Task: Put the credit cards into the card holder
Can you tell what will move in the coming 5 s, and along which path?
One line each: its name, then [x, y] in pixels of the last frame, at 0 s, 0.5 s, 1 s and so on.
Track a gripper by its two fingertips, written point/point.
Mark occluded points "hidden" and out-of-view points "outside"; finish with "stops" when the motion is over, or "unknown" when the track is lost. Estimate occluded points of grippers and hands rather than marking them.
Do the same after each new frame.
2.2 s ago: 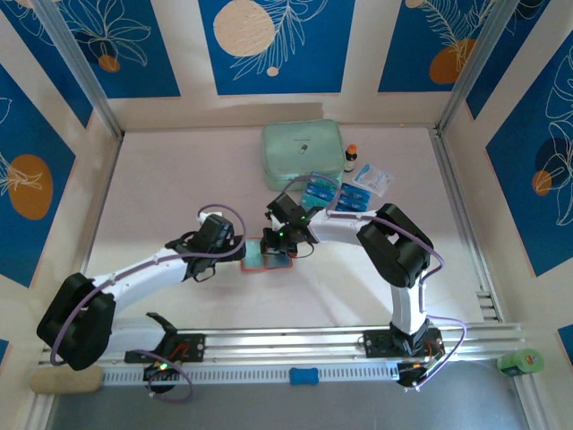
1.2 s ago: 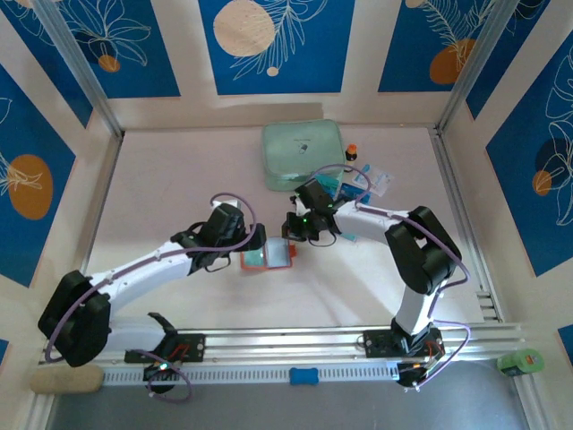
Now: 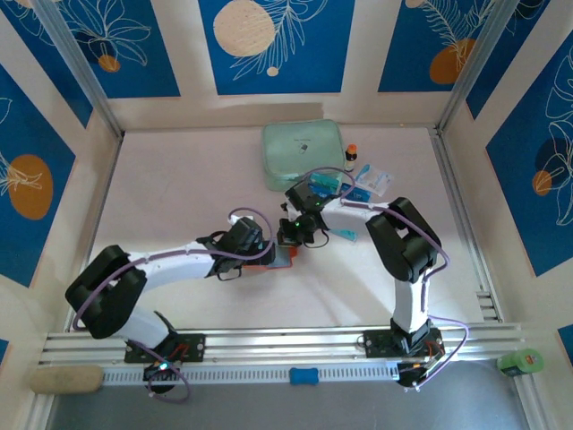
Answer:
robot's left gripper: [238, 251]/[268, 251] [238, 253]/[268, 253] [238, 253]/[264, 254] [237, 253]/[263, 254] [236, 253]/[263, 254] [235, 254]/[261, 255] [235, 254]/[259, 255] [235, 255]/[259, 255] [232, 252]/[259, 252] [222, 243]/[252, 242] [214, 247]/[244, 246]
robot's right gripper: [281, 244]/[281, 244] [277, 244]/[277, 244] [278, 243]/[278, 243] [280, 245]/[284, 246] [277, 246]/[282, 247] [275, 246]/[282, 247] [274, 247]/[282, 248] [272, 246]/[280, 248] [271, 245]/[278, 247] [263, 238]/[270, 241] [252, 234]/[260, 236]

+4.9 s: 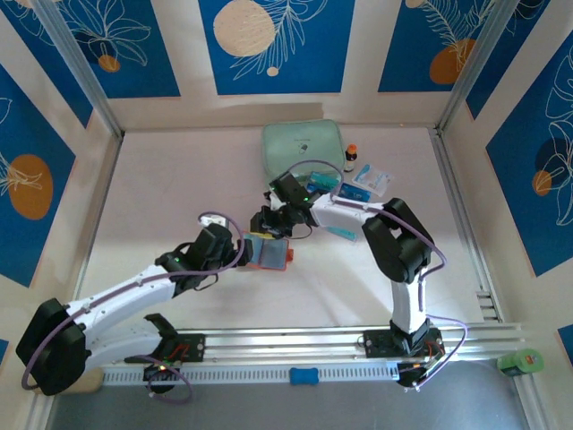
robot's right gripper: [252, 232]/[260, 234] [250, 234]/[258, 237] [246, 230]/[253, 233] [257, 231]/[266, 233] [288, 250]/[298, 250] [297, 251]/[299, 251] [301, 254]/[301, 253] [304, 255]/[310, 254] [323, 205]/[333, 205] [336, 209]/[347, 206] [340, 214]/[350, 211]

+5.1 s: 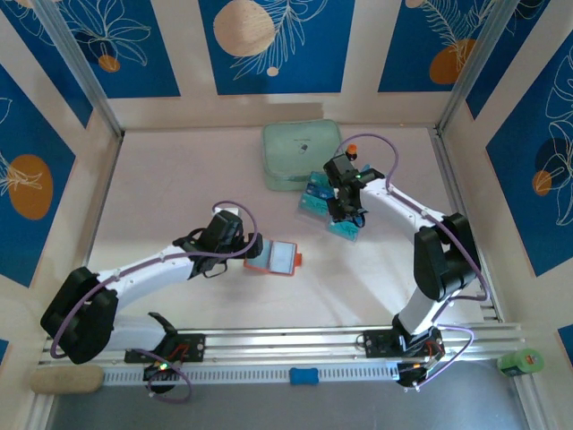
teal credit card: [343, 228] [343, 228] [343, 228] [342, 228] [342, 227] [342, 227] [341, 227] [339, 225] [337, 215] hidden [309, 238]
robot's right gripper: [341, 215]/[351, 212] [343, 211]/[352, 207] [344, 211]/[352, 207] [344, 209]/[348, 207] [343, 209]/[348, 205] [342, 210]/[348, 206] [343, 208]/[344, 207] [340, 209]/[340, 208] [337, 203]/[337, 202] [329, 202]/[329, 202] [316, 234]/[316, 234]

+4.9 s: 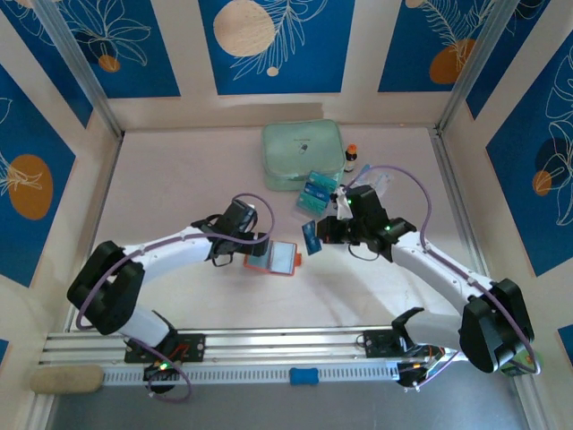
teal credit card: [312, 237] [299, 241] [287, 248] [282, 245] [279, 245] [276, 246] [273, 248] [271, 249] [269, 249] [269, 251] [269, 254]
robot's left gripper: [230, 236]/[260, 242] [222, 246]/[252, 252] [217, 250]/[248, 254] [220, 251]/[250, 250] [216, 260]/[246, 260] [214, 262]/[244, 261] stops
robot's right gripper: [318, 230]/[318, 230] [307, 236]/[307, 236] [294, 241]/[294, 241] [290, 237]/[290, 237] [287, 236]/[287, 236] [282, 239]/[282, 239] [279, 241]/[280, 241] [277, 241]/[277, 241] [276, 241]/[276, 241] [275, 243]/[276, 243] [276, 247]/[276, 247]

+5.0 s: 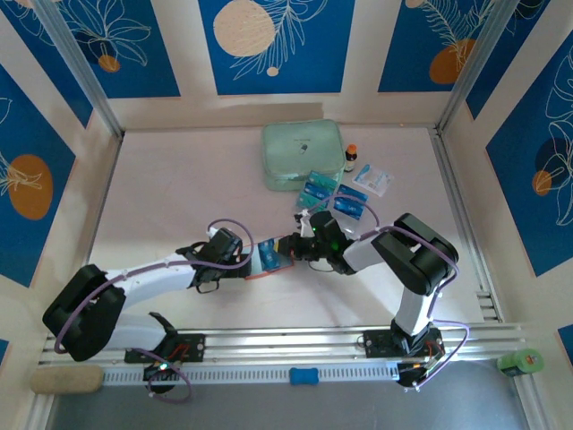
teal credit card: [269, 254] [268, 257] [269, 259] [264, 261] [262, 262] [263, 264] [260, 265] [255, 267] [252, 268] stops
robot's left gripper: [212, 264]/[243, 264] [212, 264]/[243, 264] [212, 264]/[243, 264] [212, 264]/[243, 264] [211, 264]/[242, 264] [199, 269]/[231, 264] stops
robot's right gripper: [276, 247]/[276, 247] [275, 250]/[276, 250] [278, 253]/[278, 253] [274, 253]/[275, 253] [265, 256]/[268, 257] [266, 253]/[273, 253] [265, 255]/[268, 255] [257, 263]/[258, 263] [256, 260]/[258, 259] [265, 259]/[265, 259] [263, 261]/[263, 261]

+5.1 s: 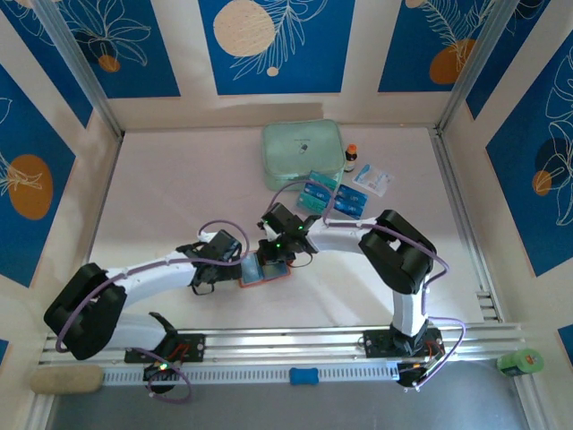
robot's left gripper: [199, 271]/[231, 268] [200, 271]/[231, 268] [199, 264]/[231, 259] [203, 251]/[235, 246] [216, 245]/[247, 241] [227, 250]/[257, 247] [232, 254]/[262, 253] [233, 256]/[263, 256] [232, 261]/[258, 262] [231, 261]/[256, 262] [232, 257]/[260, 258]
robot's right gripper: [261, 261]/[262, 261] [259, 263]/[259, 263] [261, 248]/[265, 248] [283, 248]/[285, 248] [290, 253]/[291, 253] [283, 246]/[284, 246] [282, 252]/[282, 252] [274, 254]/[274, 254] [273, 253]/[273, 253] [274, 253]/[278, 253] [277, 252]/[283, 252]

